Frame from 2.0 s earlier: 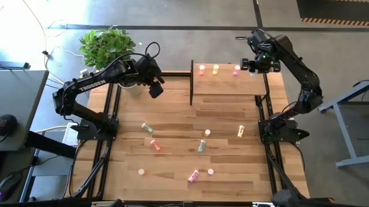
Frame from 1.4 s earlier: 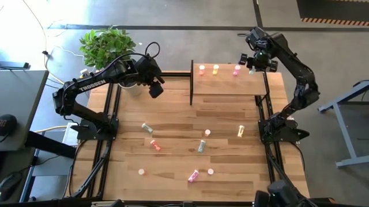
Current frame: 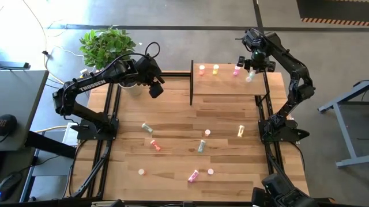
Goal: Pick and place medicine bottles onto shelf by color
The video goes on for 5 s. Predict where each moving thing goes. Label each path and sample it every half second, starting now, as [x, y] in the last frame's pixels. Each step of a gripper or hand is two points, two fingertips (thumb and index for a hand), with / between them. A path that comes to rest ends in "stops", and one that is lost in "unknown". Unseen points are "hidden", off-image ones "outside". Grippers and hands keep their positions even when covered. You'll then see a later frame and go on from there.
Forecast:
teal bottle with white cap: [250, 76] [249, 79] [249, 79] [248, 79] [248, 79] [249, 80] [249, 81] [250, 82] [251, 82] hidden [216, 107]
robot's left gripper: [155, 77]/[160, 84] [155, 76]/[160, 84] [155, 76]/[160, 84] [155, 76]/[160, 84] [155, 76]/[160, 84] [155, 76]/[160, 84] [155, 76]/[160, 84] [155, 76]/[160, 84] [156, 77]/[160, 85] [163, 91]/[166, 98] [167, 106]/[168, 111]
robot's right gripper: [249, 73]/[255, 74] [249, 76]/[255, 77] [247, 77]/[253, 77] [250, 85]/[255, 87] [245, 80]/[250, 83] [246, 81]/[251, 83] [247, 81]/[251, 83] [248, 83]/[251, 84] [248, 84]/[252, 84] [235, 95]/[238, 95] [218, 112]/[220, 110]

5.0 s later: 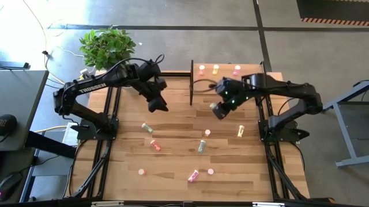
teal bottle with white cap: [216, 107] [205, 120] [208, 127] [208, 126] [208, 125] [208, 125] [208, 124] [208, 121] [211, 108] [212, 99] [213, 95]
robot's left gripper: [167, 106]/[168, 111] [179, 117]/[180, 121] [198, 124]/[201, 125] [205, 128]/[208, 127] [205, 129]/[208, 128] [206, 129]/[207, 128] [206, 129]/[207, 128] [206, 125]/[207, 126] [209, 113]/[209, 115] [213, 99]/[213, 103] [212, 95]/[214, 99]
robot's right gripper: [218, 112]/[220, 110] [210, 123]/[211, 120] [213, 127]/[212, 124] [214, 125]/[212, 122] [212, 124]/[211, 121] [212, 124]/[211, 121] [212, 123]/[210, 119] [211, 121]/[210, 113] [211, 105]/[215, 98] [217, 95]/[223, 93] [217, 89]/[223, 88]

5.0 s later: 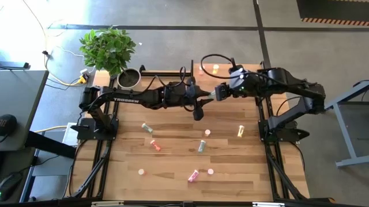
human hand: outside outside outside outside outside outside outside [168, 206]/[165, 201] [165, 205]/[162, 199] [162, 204]/[159, 198] [162, 204]/[159, 198]
robot's left gripper: [212, 95]/[214, 99] [213, 95]/[214, 99] [213, 93]/[215, 97] [213, 93]/[215, 97] [212, 91]/[215, 100] [208, 78]/[212, 87] [203, 68]/[208, 76] [200, 63]/[204, 72] [193, 56]/[198, 64] stops
robot's right gripper: [217, 89]/[223, 88] [216, 89]/[222, 88] [216, 90]/[221, 89] [217, 90]/[220, 89] [220, 89]/[223, 88] [235, 77]/[239, 76] [253, 70]/[258, 70] stops

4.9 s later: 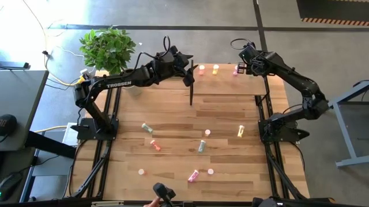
human hand: [162, 204]/[159, 198] [162, 204]/[159, 198] [162, 204]/[159, 198] [156, 205]/[153, 200] [153, 206]/[150, 201] outside outside outside outside outside outside
robot's left gripper: [193, 57]/[198, 65] [193, 57]/[198, 65] [193, 57]/[198, 65] [193, 57]/[198, 65] [183, 63]/[187, 71] [176, 85]/[179, 92] [173, 101]/[175, 110] [174, 109]/[174, 118] [173, 109]/[174, 118] [173, 107]/[174, 116] [173, 106]/[174, 115]
robot's right gripper: [252, 71]/[256, 71] [252, 71]/[255, 71] [250, 72]/[256, 72] [253, 67]/[259, 67] [243, 71]/[250, 69] [229, 94]/[235, 91] [218, 120]/[224, 117] [213, 129]/[220, 125] [208, 131]/[212, 125] [207, 131]/[211, 124] [205, 135]/[209, 128]

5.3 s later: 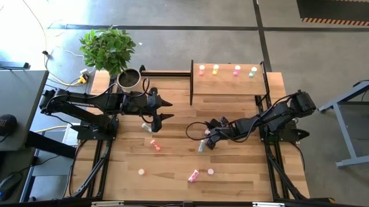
yellow bottle with white cap: [208, 133] [206, 132] [208, 111] [219, 77] [217, 74] [216, 77] [216, 79] [216, 79] hidden hidden hidden
robot's left gripper: [173, 106]/[174, 115] [173, 106]/[174, 115] [172, 100]/[175, 109] [172, 86]/[176, 95] [171, 76]/[176, 84] [172, 76]/[177, 83] [172, 76]/[177, 84] [172, 76]/[177, 84] [172, 76]/[177, 84] [172, 77]/[177, 85] [168, 97]/[173, 103]
robot's right gripper: [205, 134]/[208, 129] [205, 133]/[207, 130] [203, 115]/[206, 112] [216, 75]/[219, 72] [217, 74]/[220, 71] [214, 80]/[216, 78] [215, 80]/[217, 78] [214, 81]/[217, 78] [214, 81]/[217, 78] [214, 78]/[218, 75] [214, 74]/[218, 70]

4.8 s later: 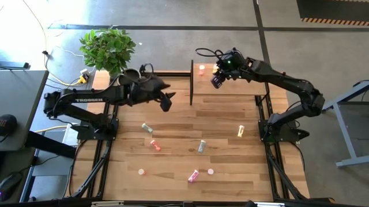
red-orange bottle with white cap: [142, 172] [142, 172] [142, 172] [142, 172] [142, 172] [142, 172] [142, 172] [142, 172] [143, 168] [152, 152] [161, 140]
robot's left gripper: [171, 86]/[176, 93] [164, 118]/[169, 124] [150, 150]/[152, 159] [139, 168]/[142, 177] [136, 173]/[140, 181] [142, 169]/[146, 177] [144, 168]/[148, 174] [145, 170]/[147, 174] [146, 170]/[148, 173] [157, 151]/[158, 155] [171, 130]/[172, 134]
robot's right gripper: [214, 74]/[217, 71] [215, 78]/[218, 74] [213, 89]/[216, 85] [211, 94]/[214, 90] [211, 94]/[214, 91] [211, 94]/[214, 91] [211, 94]/[214, 91] [211, 94]/[214, 91] [210, 95]/[214, 91] [203, 105]/[205, 101] [196, 103]/[198, 98]

